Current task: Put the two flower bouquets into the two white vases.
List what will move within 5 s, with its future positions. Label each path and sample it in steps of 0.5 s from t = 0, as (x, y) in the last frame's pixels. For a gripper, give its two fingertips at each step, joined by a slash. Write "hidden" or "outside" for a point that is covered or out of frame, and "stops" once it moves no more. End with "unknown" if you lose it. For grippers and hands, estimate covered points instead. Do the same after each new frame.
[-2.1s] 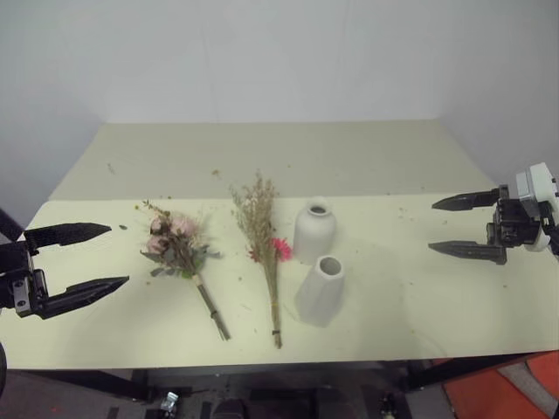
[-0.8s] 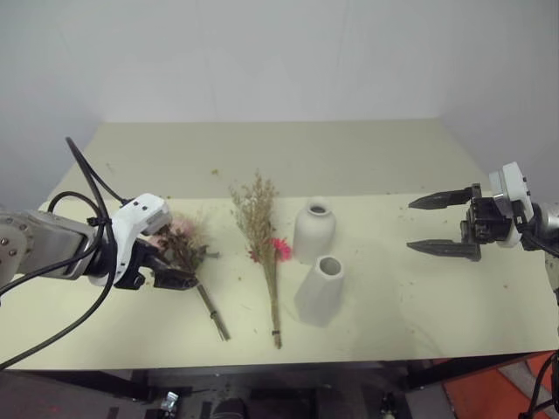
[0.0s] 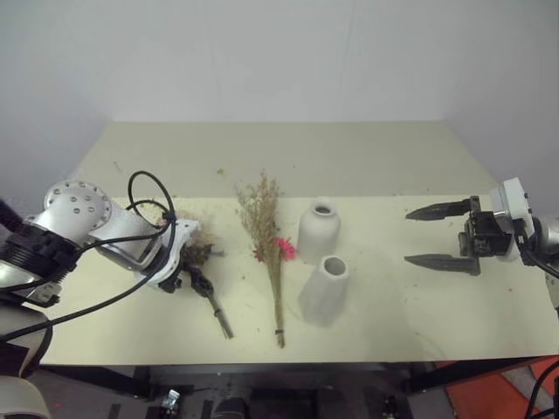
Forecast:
pink rose bouquet: (185, 252) (191, 252) (196, 248) (188, 190) (202, 91) (305, 46) (348, 54) (359, 45) (371, 52) (371, 82) (369, 118)
left gripper: (197, 277)/(212, 294) (200, 276)/(212, 285) (196, 271)/(203, 275) (181, 230)/(187, 235) (207, 156)/(212, 161) (304, 109)/(311, 114) (338, 119)/(344, 123) (350, 104)/(356, 109) (360, 115)/(367, 120) (350, 148)/(360, 157) (322, 167)/(343, 185)
right gripper: (405, 216)/(404, 258) (404, 221)/(403, 262) (404, 223)/(403, 264) (404, 217)/(402, 257) (404, 207)/(401, 243) (410, 201)/(405, 234) (427, 197)/(421, 231) (430, 200)/(422, 234) stops

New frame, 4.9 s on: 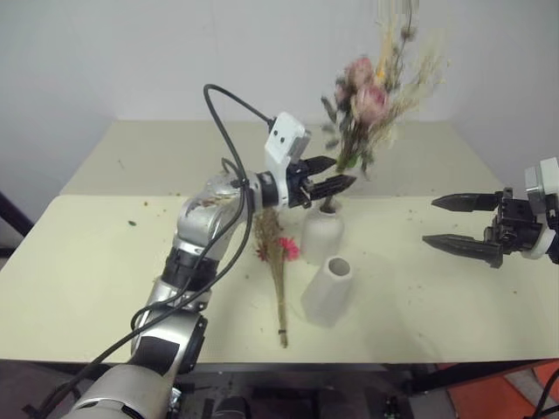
pink rose bouquet: (369, 109) (370, 144) stops
dried grass bouquet with magenta flower: (271, 243) (271, 243) (271, 243) (271, 243) (273, 243) (265, 219) (218, 115) (231, 70) (297, 74) (329, 86) (356, 100)
left gripper: (337, 161)/(356, 178) (280, 183)/(307, 204) (277, 224)/(303, 242) (273, 264)/(299, 280) (279, 279)/(289, 285) (252, 255)/(259, 259) (225, 194)/(231, 198) (263, 138)/(269, 142) (332, 146)/(337, 151) (359, 159)/(363, 164) (372, 185)/(376, 191)
right gripper: (431, 203)/(422, 237) (426, 199)/(418, 234) (418, 200)/(411, 236) (410, 201)/(404, 238) (408, 203)/(402, 241) (408, 203)/(402, 241) (409, 201)/(404, 236) (418, 214)/(418, 253) (406, 221)/(412, 263) (412, 223)/(421, 266) (411, 226)/(421, 269)

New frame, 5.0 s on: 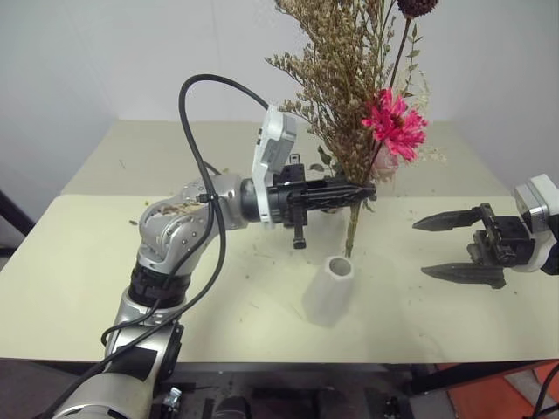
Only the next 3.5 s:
dried grass bouquet with magenta flower: (356, 100) (358, 103) (362, 92) (358, 109) (368, 133) (372, 168) (370, 181) (371, 181)
left gripper: (372, 185)/(376, 191) (373, 192)/(376, 198) (377, 183)/(381, 188) (369, 199)/(373, 205) (360, 219)/(365, 230) (339, 215)/(349, 250) (282, 214)/(295, 253) (193, 209)/(215, 244)
right gripper: (411, 226)/(421, 269) (409, 224)/(418, 270) (407, 226)/(415, 271) (408, 225)/(415, 269) (405, 225)/(412, 269) (397, 226)/(405, 271) (399, 226)/(405, 269) (412, 225)/(412, 262)

